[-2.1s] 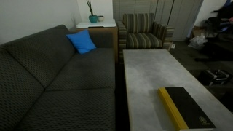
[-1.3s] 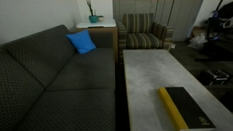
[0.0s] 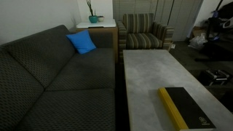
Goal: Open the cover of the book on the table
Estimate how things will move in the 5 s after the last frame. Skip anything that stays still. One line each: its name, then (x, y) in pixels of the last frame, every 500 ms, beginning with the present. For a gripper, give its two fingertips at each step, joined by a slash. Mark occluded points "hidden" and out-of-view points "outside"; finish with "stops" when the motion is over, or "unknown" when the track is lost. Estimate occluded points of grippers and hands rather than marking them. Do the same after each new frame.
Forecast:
gripper: outside outside outside outside outside outside outside/(231, 81) (220, 75)/(215, 79) (209, 82)/(201, 85) (206, 88)/(197, 91) (205, 89)/(197, 92)

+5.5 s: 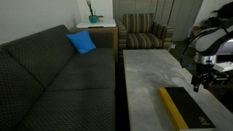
gripper: (205, 89)/(196, 92) (202, 87)/(194, 90) (201, 91)/(193, 95) (198, 93)/(193, 96) (194, 98)/(193, 99) (195, 101)/(195, 101) (194, 101)/(193, 101) (193, 99)/(193, 99) (189, 96)/(189, 96) (186, 94)/(186, 93) (187, 94)/(187, 94)

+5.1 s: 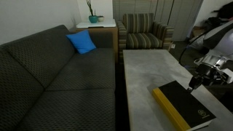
black book with yellow spine: (181, 107) (180, 106) (178, 105) (177, 103) (177, 103) (177, 103) (177, 103) (176, 103) (176, 105) (174, 108) (174, 108)
gripper: (188, 94)/(188, 94) (190, 94)/(190, 94) (183, 91)/(183, 91) (177, 89)/(177, 89) (178, 90)/(178, 90) (179, 88)/(179, 88) (177, 85)/(177, 85) (187, 90)/(187, 90) (195, 93)/(195, 93) (188, 96)/(188, 96) (182, 93)/(182, 93)

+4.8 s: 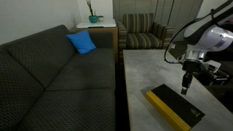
black book with yellow spine: (174, 108) (174, 108) (174, 108) (174, 108) (174, 109) (175, 109) (175, 108) (171, 108) (167, 107) stops
gripper: (184, 95)/(184, 95) (181, 92)/(181, 92) (181, 94)/(181, 94) (181, 98)/(181, 98) (184, 101)/(184, 101) (189, 102)/(189, 102) (189, 104)/(189, 104) (183, 103)/(183, 103) (177, 100)/(177, 100) (175, 97)/(174, 97) (176, 98)/(176, 98)

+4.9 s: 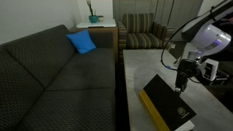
black book with yellow spine: (166, 106) (165, 106) (164, 107) (164, 107) (162, 109) (160, 110) (156, 111) (154, 112) stops
gripper: (176, 98)/(176, 98) (175, 101)/(175, 101) (169, 106)/(169, 106) (164, 110)/(164, 110) (159, 114)/(159, 114) (149, 112)/(149, 112) (149, 110)/(149, 110) (161, 95)/(161, 95) (167, 84)/(167, 84) (170, 74)/(170, 75) (173, 70)/(170, 74)

